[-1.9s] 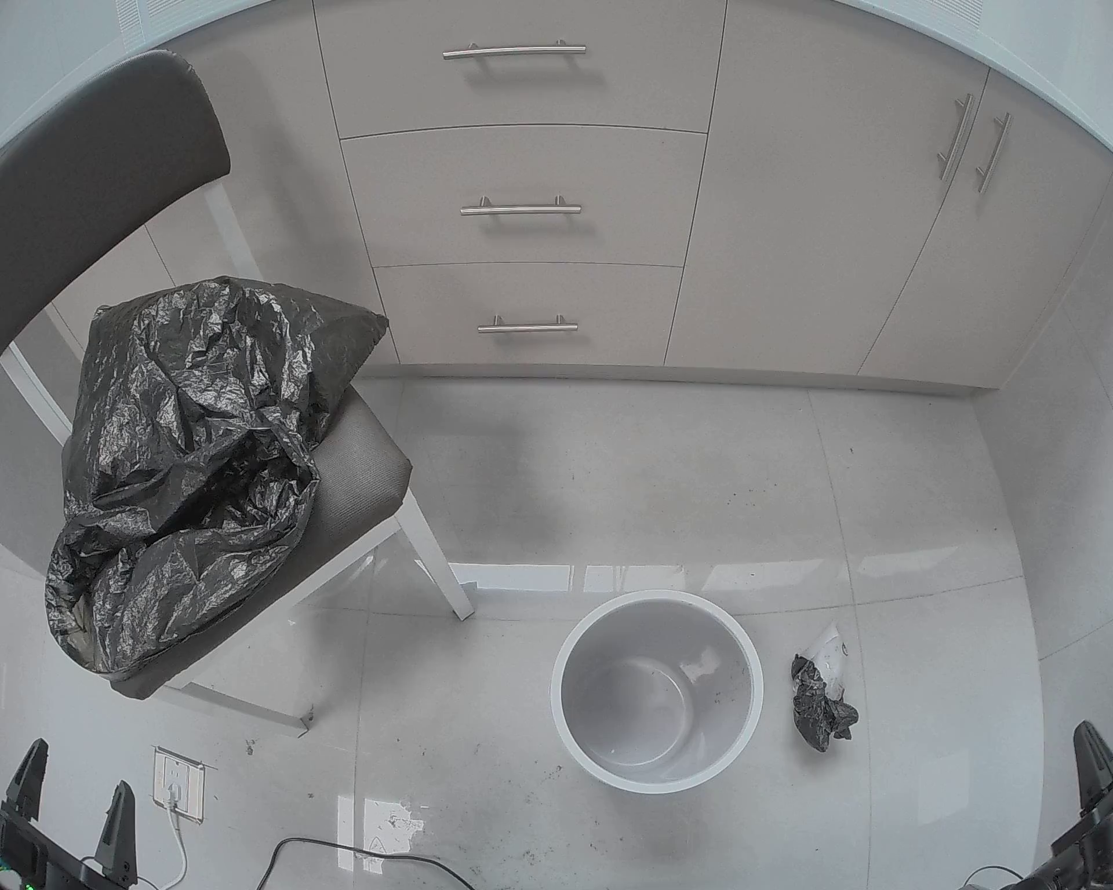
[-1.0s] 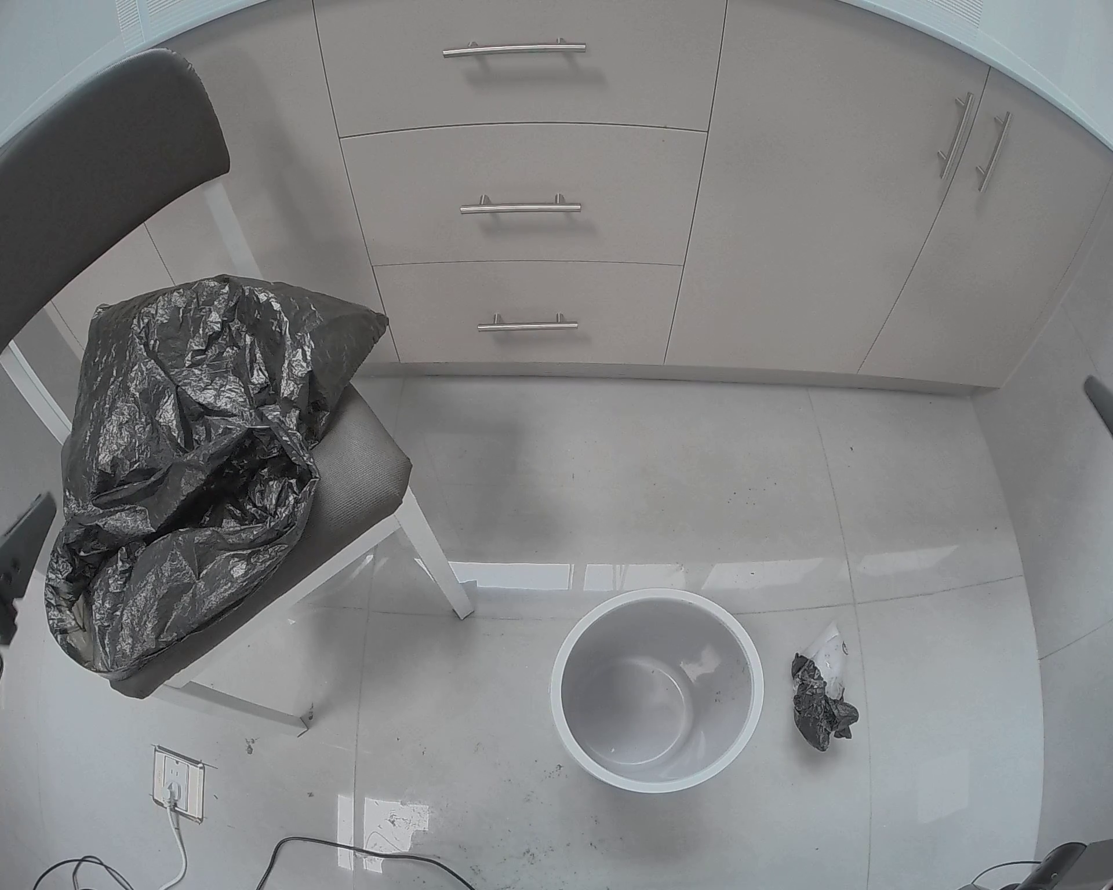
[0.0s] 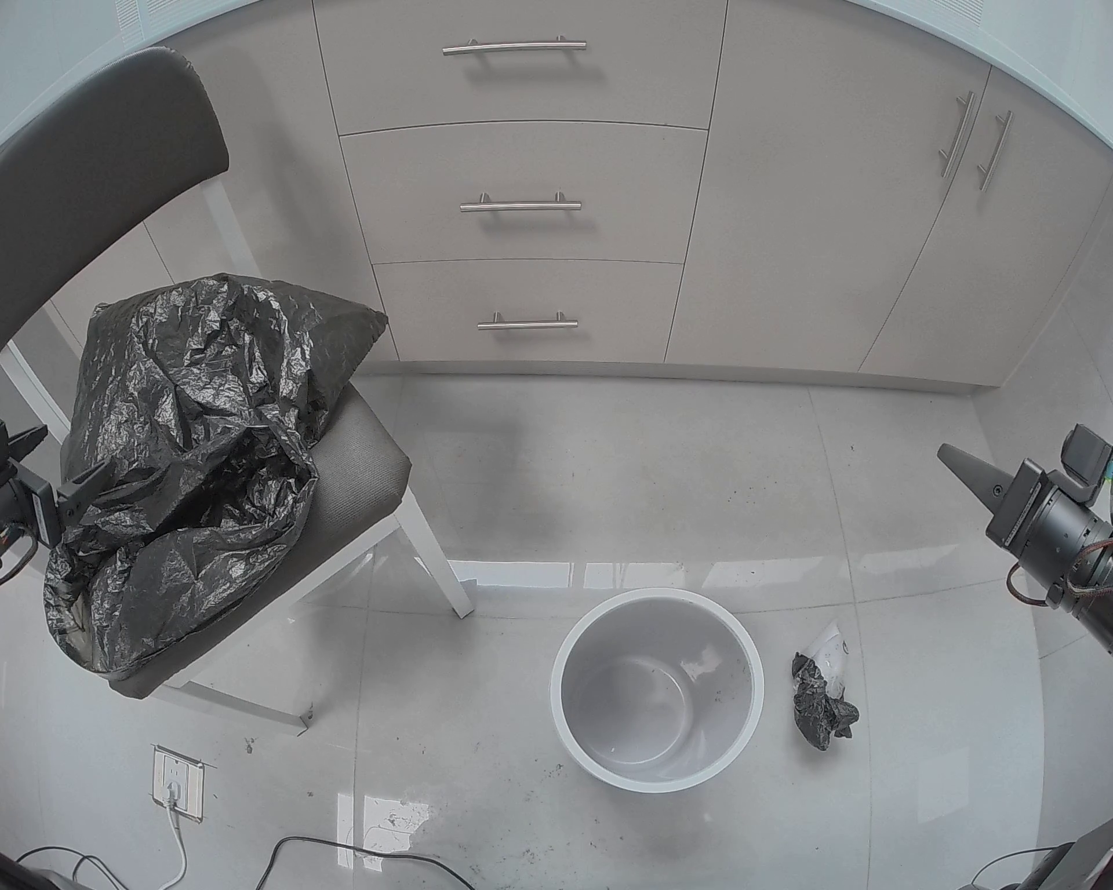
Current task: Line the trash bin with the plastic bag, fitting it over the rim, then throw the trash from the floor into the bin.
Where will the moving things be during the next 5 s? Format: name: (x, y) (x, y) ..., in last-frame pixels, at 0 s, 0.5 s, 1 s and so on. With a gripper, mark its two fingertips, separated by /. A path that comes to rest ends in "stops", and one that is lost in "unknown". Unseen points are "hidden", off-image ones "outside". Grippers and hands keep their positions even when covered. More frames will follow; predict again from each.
black plastic bag: (195, 455) (195, 455) (196, 454) (197, 453) (200, 452) (224, 452) (244, 447) (360, 435) (473, 455) (452, 445) (431, 435)
robot's left gripper: (46, 434)/(106, 466) (54, 455)/(112, 514) (73, 478)/(128, 539) (83, 484)/(135, 541) (115, 509)/(117, 511) (114, 431)/(116, 430) (150, 315)/(151, 310) (274, 250)/(276, 243) (384, 267)/(386, 260) (377, 272)/(380, 265) (367, 267)/(370, 259)
robot's right gripper: (946, 445)/(948, 446) (937, 450)/(939, 452) (934, 453)/(936, 455) (931, 456)/(933, 458) (928, 458)/(930, 459) (927, 457)/(929, 459) (916, 486)/(918, 487) (842, 617)/(845, 615) (706, 728)/(788, 659) (566, 670)/(679, 595) (469, 658)/(587, 598)

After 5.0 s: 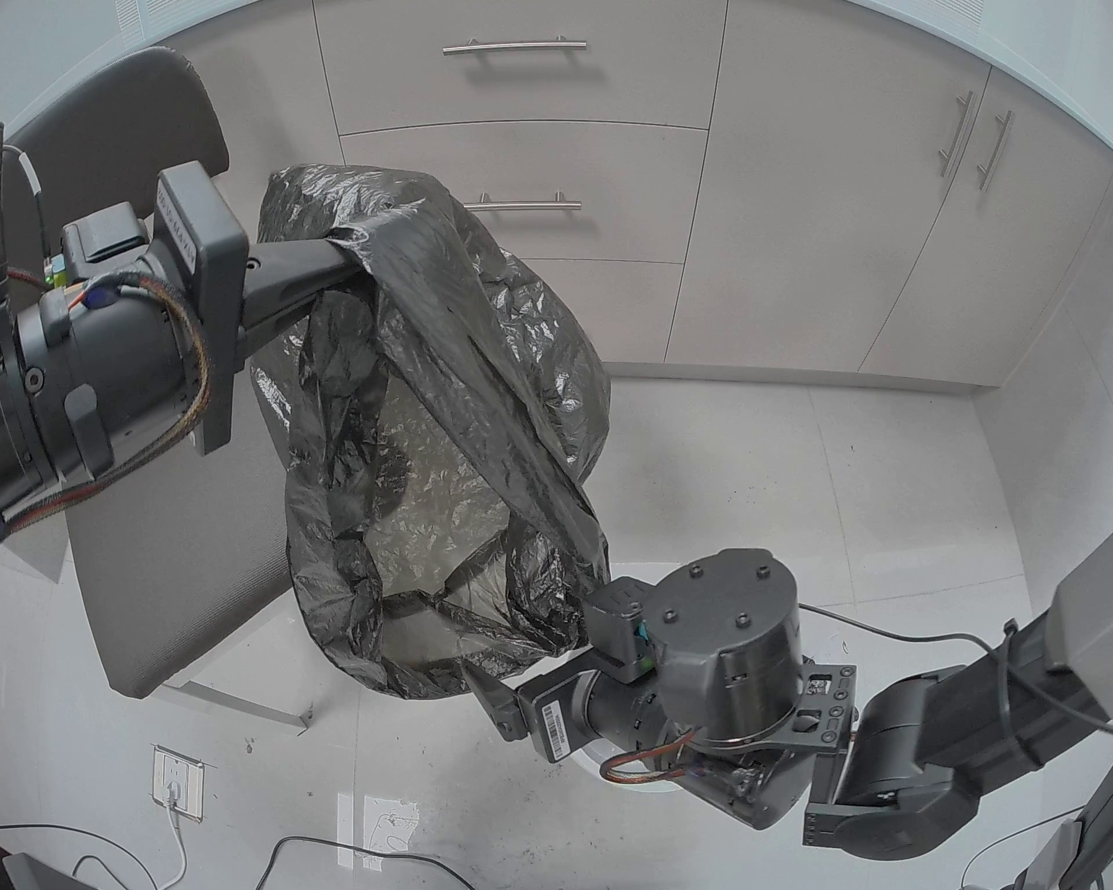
black plastic bag: (431, 435) (425, 420) (427, 417) (447, 414) (530, 422) (717, 448) (765, 565) (762, 603) (751, 634) (757, 667) (771, 677)
robot's left gripper: (367, 267)/(370, 259) (362, 272)/(365, 265) (363, 277)/(365, 270) (357, 291)/(360, 284) (416, 451)/(420, 448) (539, 544)/(544, 543) (664, 633)/(670, 632) (681, 685)/(686, 683) (685, 709)/(690, 707) (690, 729)/(695, 727) (714, 743)/(719, 741)
robot's right gripper: (469, 658)/(587, 598) (492, 589)/(610, 551) (490, 581)/(607, 544) (586, 521)/(591, 519) (763, 369)/(769, 369) (938, 313)/(942, 315) (872, 478)/(877, 477) (842, 508)/(847, 506) (843, 561)/(848, 559) (863, 602)/(868, 600) (903, 594)/(907, 592)

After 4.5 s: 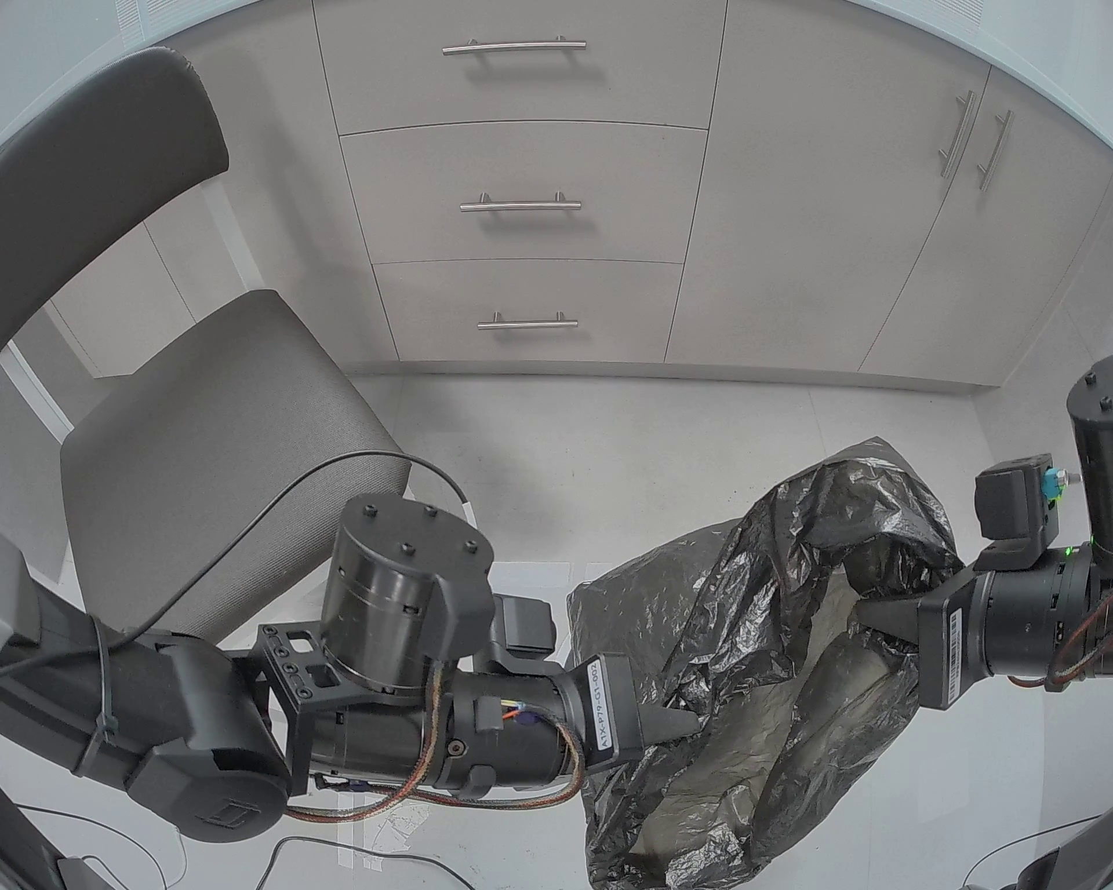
black plastic bag: (757, 667) (771, 677) (786, 686) (786, 699) (812, 718) (803, 716) (741, 681) (704, 669) (691, 673) (682, 681) (680, 697)
robot's left gripper: (690, 729)/(695, 727) (714, 743)/(719, 741) (739, 754)/(744, 751) (735, 775)/(740, 773) (752, 789)/(757, 787) (733, 772)/(737, 770) (652, 701)/(655, 700) (618, 682)/(621, 681) (597, 679)/(600, 678) (594, 679)/(597, 678) (576, 683)/(579, 682)
robot's right gripper: (863, 602)/(868, 600) (903, 594)/(907, 592) (930, 623)/(934, 620) (911, 652)/(915, 648) (947, 674)/(951, 670) (895, 657)/(899, 654) (806, 626)/(811, 623) (753, 600)/(758, 598) (736, 648)/(741, 646) (716, 651)/(720, 650) (735, 712)/(739, 710)

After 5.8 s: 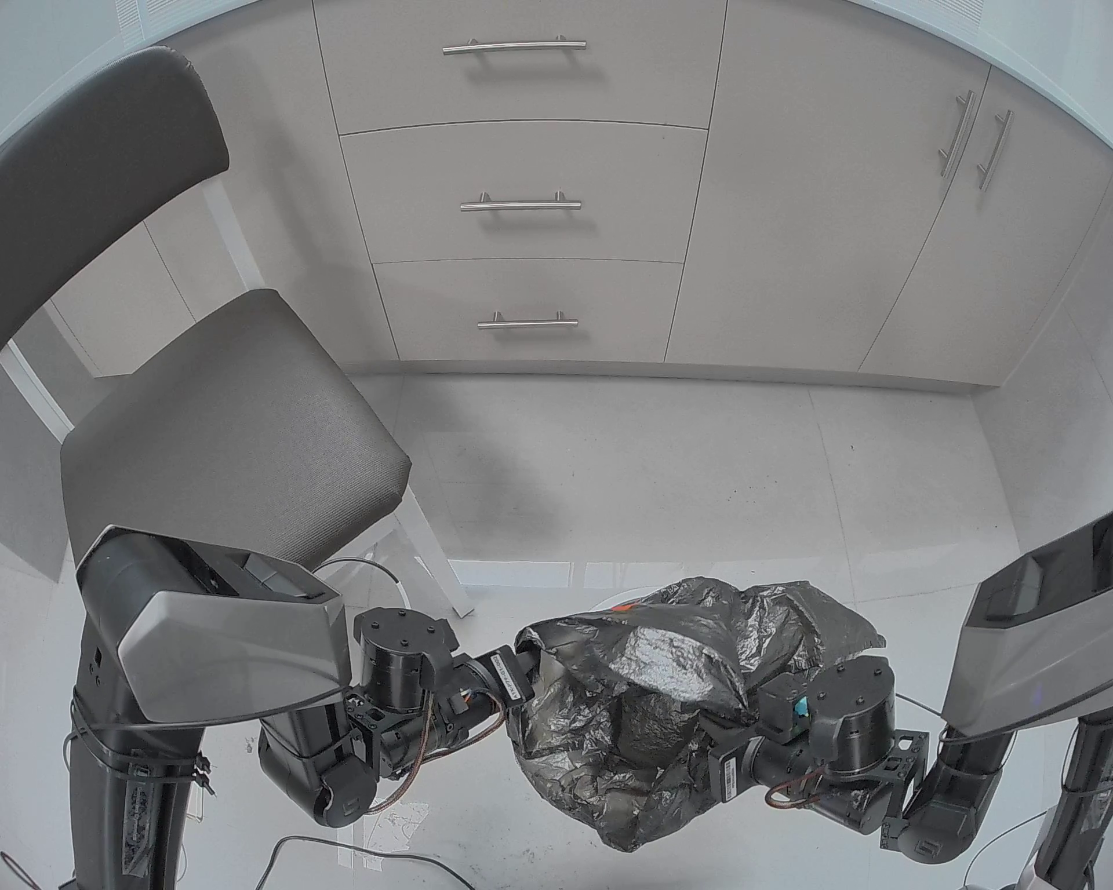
black plastic bag: (678, 699) (675, 700) (669, 700) (666, 699) (666, 699) (666, 699) (664, 699) (661, 701) (654, 702) (650, 702) (639, 706)
robot's right gripper: (704, 713)/(708, 711) (699, 777)/(702, 775) (666, 781)/(718, 747) (671, 757)/(754, 702) (811, 683)/(888, 640) (817, 660)/(892, 625) (762, 689)/(835, 667) (753, 691)/(826, 670) (781, 674)/(784, 673) (770, 667)/(773, 667) (712, 666)/(715, 665)

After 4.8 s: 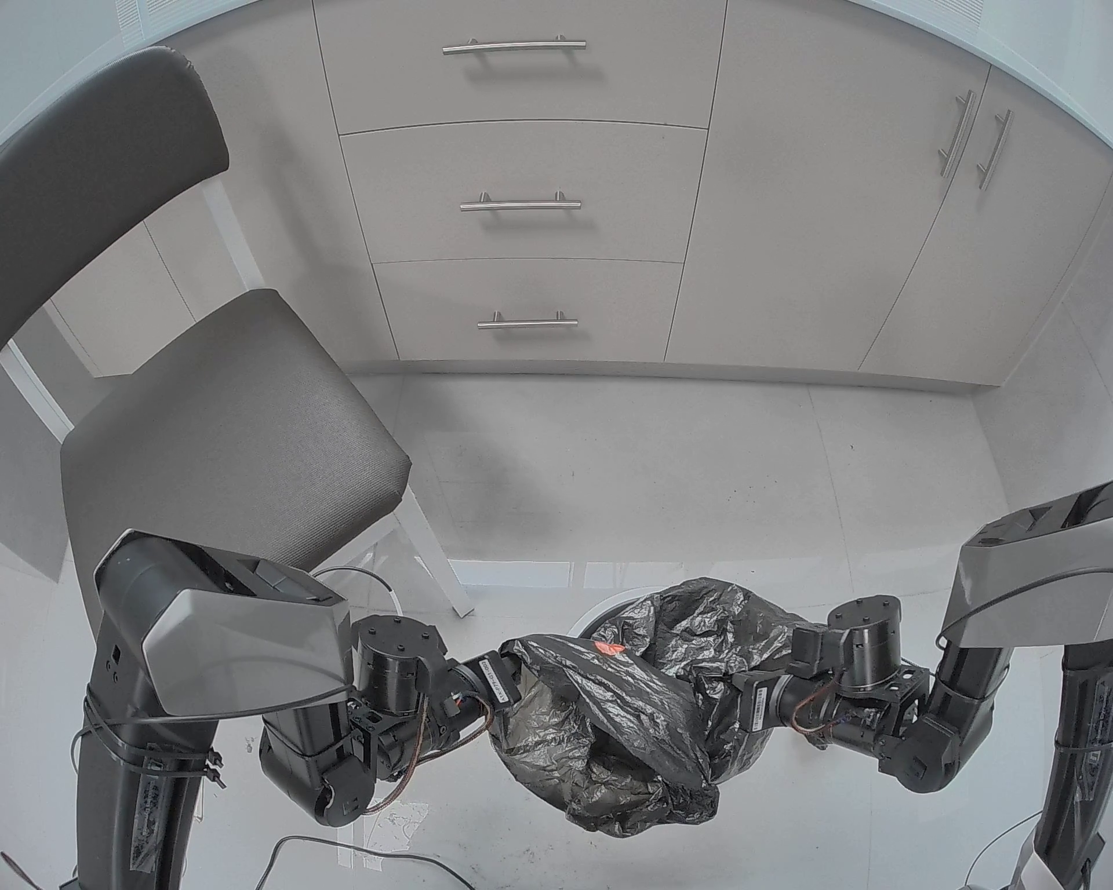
robot's right gripper: (736, 673)/(739, 672) (688, 654)/(691, 654) (742, 660)/(746, 659) (847, 613)/(850, 613) (843, 627)/(846, 626) (796, 629)/(799, 629) (740, 649)/(743, 649) (673, 644)/(676, 643) (656, 641)/(659, 641) (663, 642)/(667, 642) (711, 600)/(714, 600)

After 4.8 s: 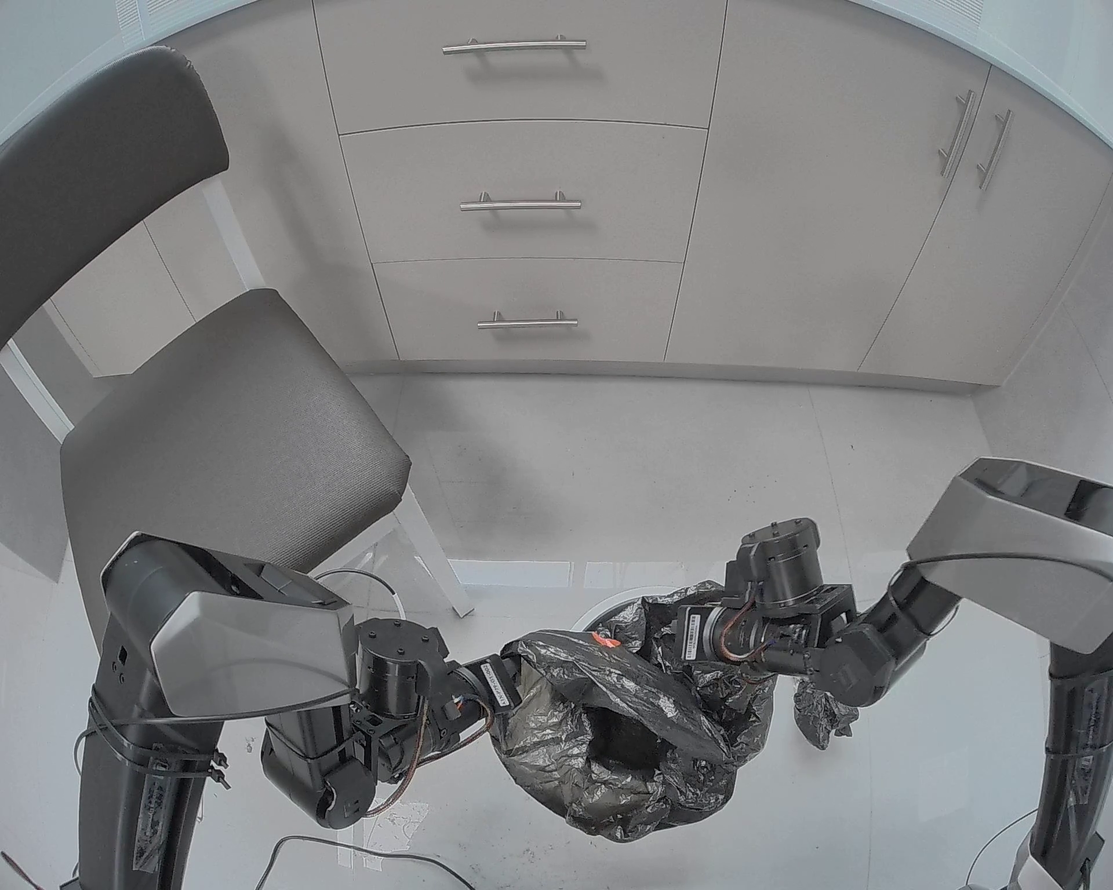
robot's right gripper: (676, 621)/(679, 621) (757, 561)/(760, 562) (757, 564)/(760, 565) (741, 587)/(744, 587) (698, 613)/(701, 613) (672, 634)/(675, 634) (655, 632)/(658, 632) (654, 642)/(657, 643) (717, 635)/(720, 635) (757, 636)/(761, 636) (766, 643)/(770, 643)

